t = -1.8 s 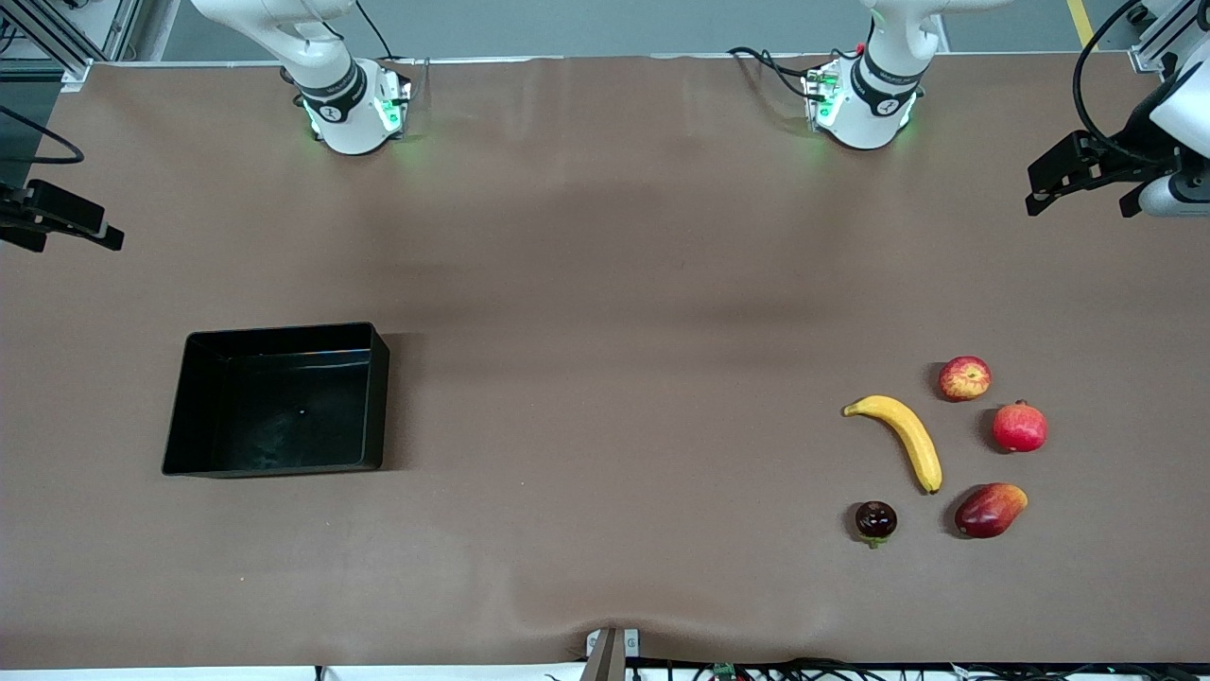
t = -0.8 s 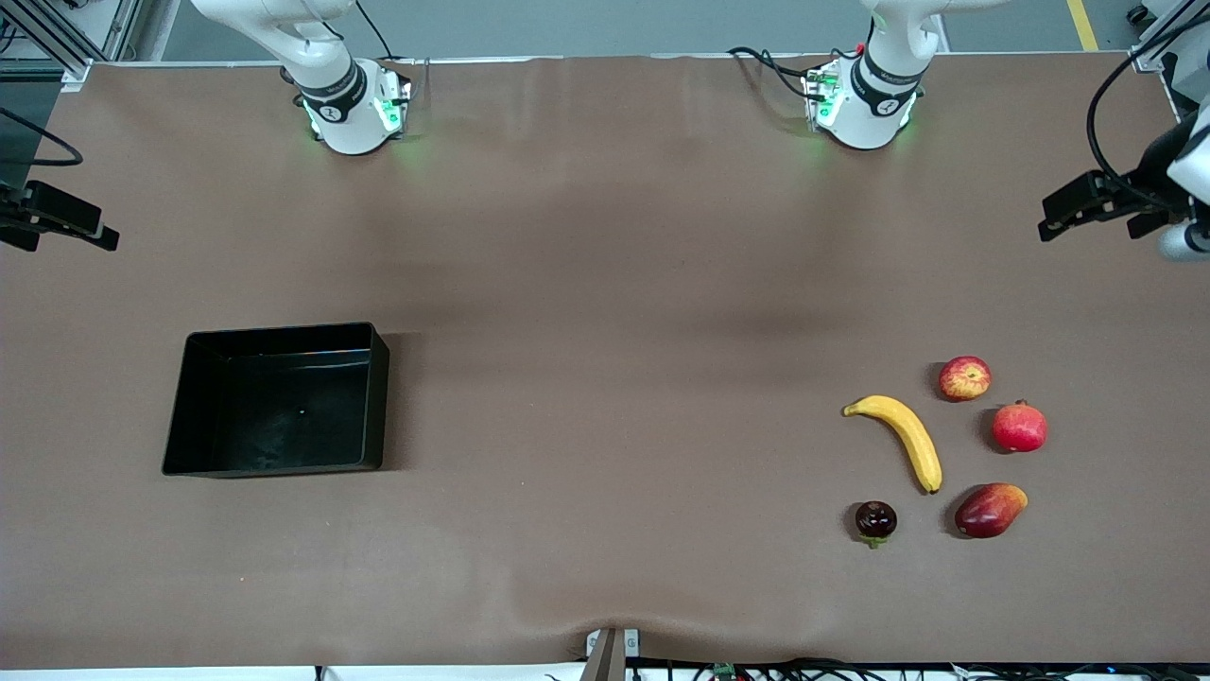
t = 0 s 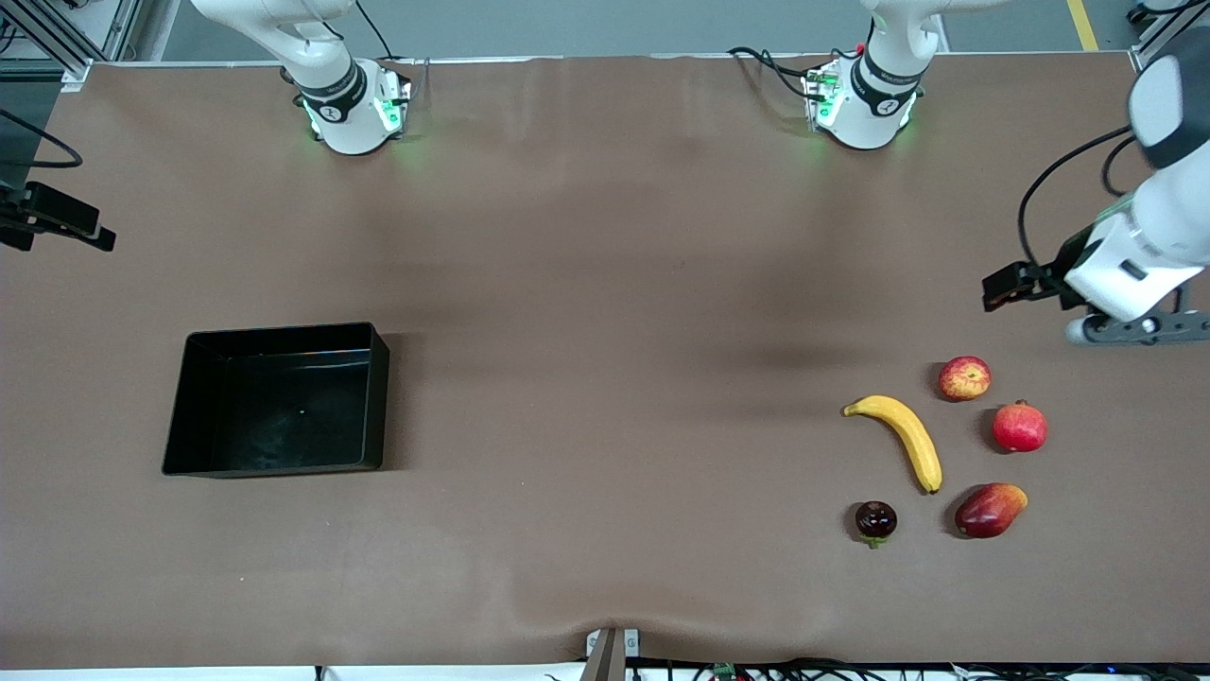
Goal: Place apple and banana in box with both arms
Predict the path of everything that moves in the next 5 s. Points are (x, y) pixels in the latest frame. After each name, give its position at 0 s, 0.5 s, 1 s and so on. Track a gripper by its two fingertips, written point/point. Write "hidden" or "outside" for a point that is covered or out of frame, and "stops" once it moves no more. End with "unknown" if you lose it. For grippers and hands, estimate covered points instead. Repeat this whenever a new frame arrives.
black box: (278, 399) (278, 399) (278, 399) (278, 399) (278, 399) (277, 399) (274, 399) (274, 399) (282, 400) (304, 399) (391, 386)
red-yellow apple: (964, 378) (964, 378) (964, 378) (964, 378) (964, 378) (963, 381) (962, 386) (956, 389) (927, 388) (906, 388) (905, 386)
robot's left gripper: (987, 307)/(1056, 305) (957, 337)/(1022, 336) (944, 353)/(1003, 353) (939, 375)/(993, 377) (942, 378)/(994, 383) (941, 376)/(992, 381) (943, 377)/(983, 385) (946, 382)/(989, 393) (907, 386)/(952, 390) (886, 383)/(932, 386) (881, 379)/(927, 380)
robot's right gripper: (34, 243)/(110, 243) (26, 264)/(104, 264) (58, 374)/(129, 370) (116, 433)/(174, 418) (146, 446)/(198, 432) (151, 441)/(201, 428) (154, 431)/(196, 419) (179, 423)/(183, 421) (184, 419)/(187, 418) (196, 430)/(200, 430) (274, 417)/(277, 417)

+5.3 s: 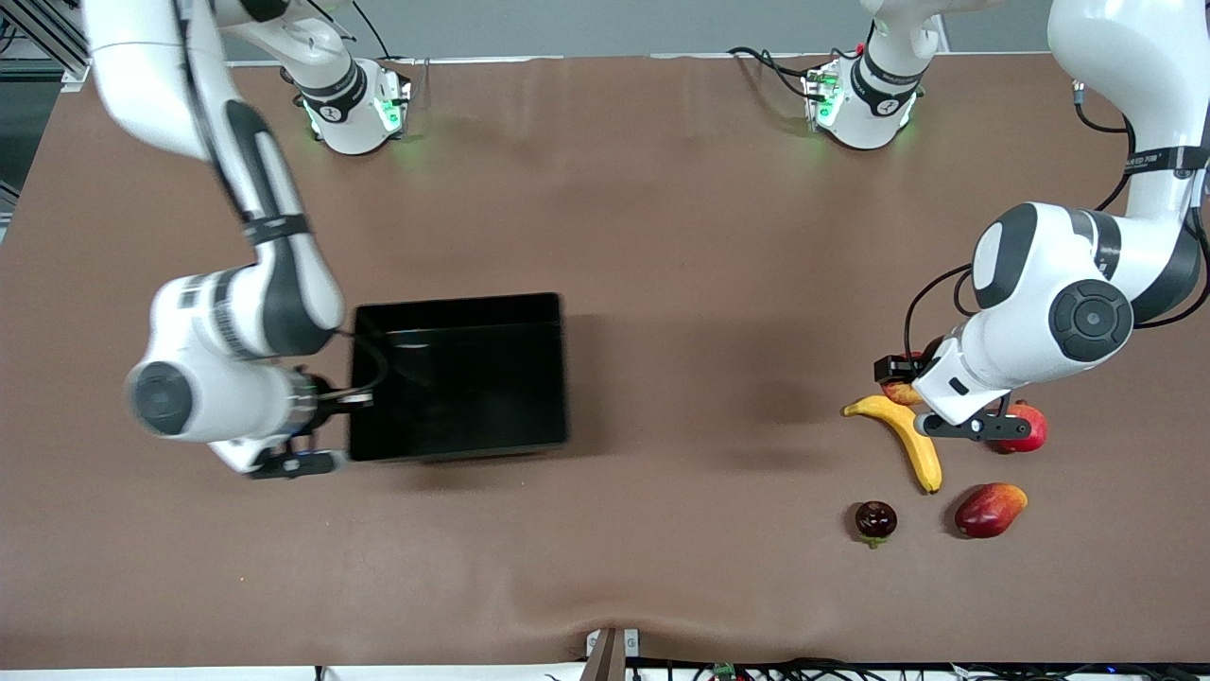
black box: (458, 376) (553, 352) (626, 339) (669, 339) (676, 345) stops
red-yellow apple: (904, 384) (896, 379) (873, 370) (828, 354) hidden hidden hidden hidden hidden (718, 339) (718, 339)
robot's left gripper: (885, 379)/(932, 380) (875, 374)/(923, 373) (861, 370)/(909, 370) (806, 359)/(853, 356) (749, 342)/(793, 332) (704, 338)/(744, 325) (691, 342)/(728, 328) (698, 346)/(734, 333) (701, 364)/(747, 345) (795, 384)/(852, 361) (917, 400)/(975, 380)
robot's right gripper: (360, 402)/(363, 402) (467, 378)/(470, 377) (541, 357)/(544, 357) (575, 349)/(578, 349) (581, 357)/(584, 357) (570, 367)/(591, 367) (546, 378)/(597, 379) (463, 359)/(523, 360) (344, 326)/(410, 332) (233, 305)/(305, 310) (131, 274)/(208, 271)

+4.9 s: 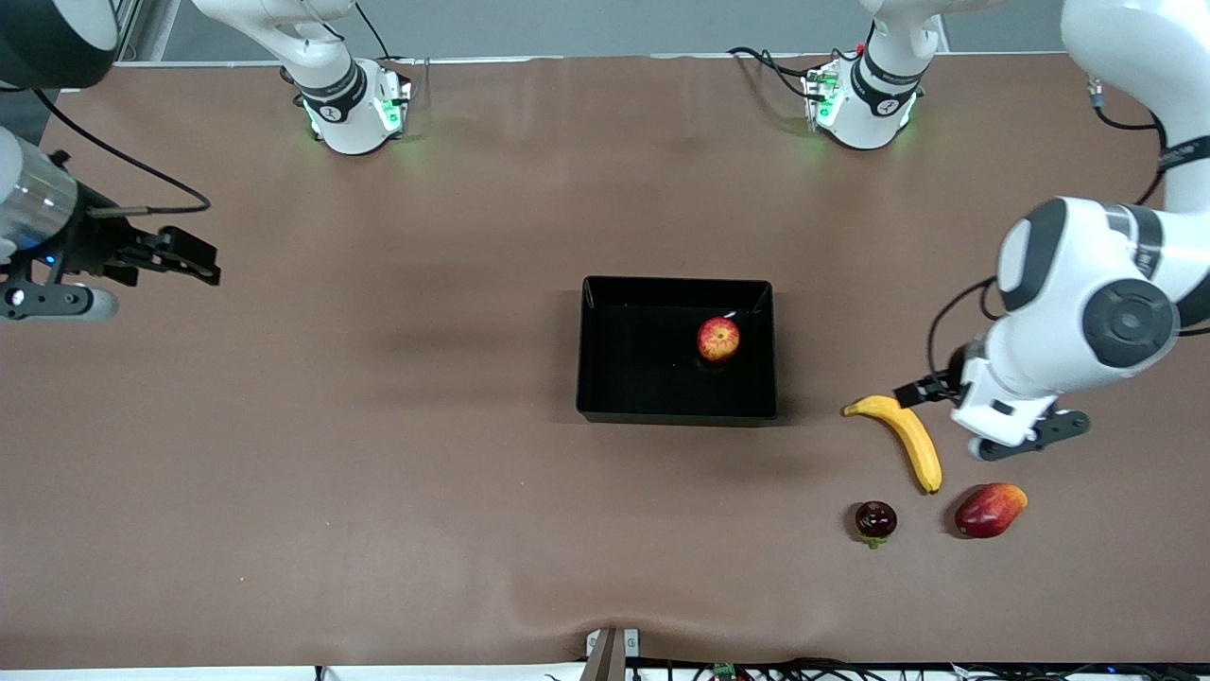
yellow banana: (906, 435) (906, 435) (906, 435) (907, 434) (907, 430) (880, 411) (773, 373) (676, 346) (658, 342) (647, 343) (641, 348)
robot's left gripper: (907, 398)/(966, 379) (907, 419)/(959, 399) (920, 432)/(965, 409) (907, 434)/(942, 416) (905, 430)/(922, 421) (893, 409)/(913, 401) (777, 375)/(797, 365) (647, 332)/(667, 322) (651, 333)/(669, 324) (638, 344)/(656, 335) (634, 367)/(672, 350)
robot's right gripper: (139, 279)/(215, 278) (121, 272)/(197, 268) (101, 267)/(176, 260) (76, 250)/(152, 243) (88, 246)/(160, 238) (86, 245)/(158, 237) (75, 251)/(149, 245) (47, 251)/(125, 248) stops

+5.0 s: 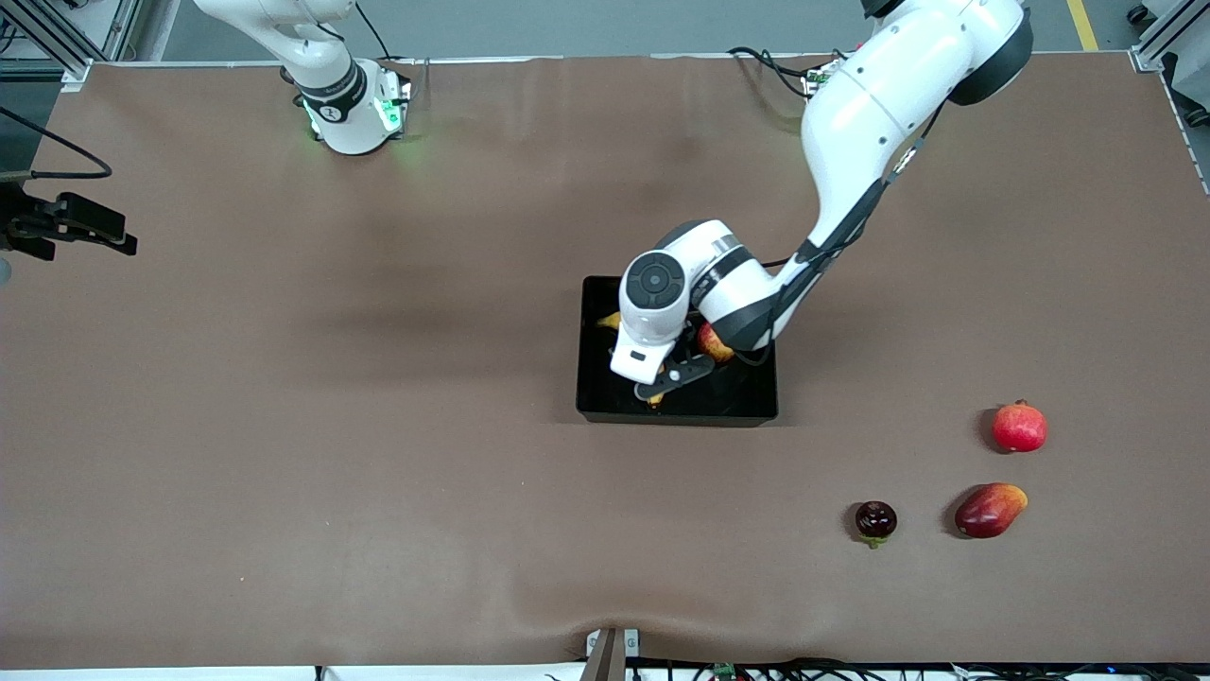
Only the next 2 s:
robot's left gripper: (633, 365)/(670, 349) (740, 390)/(797, 365) (898, 377)/(965, 348) (1028, 310)/(1111, 296) (1059, 225)/(1143, 215)

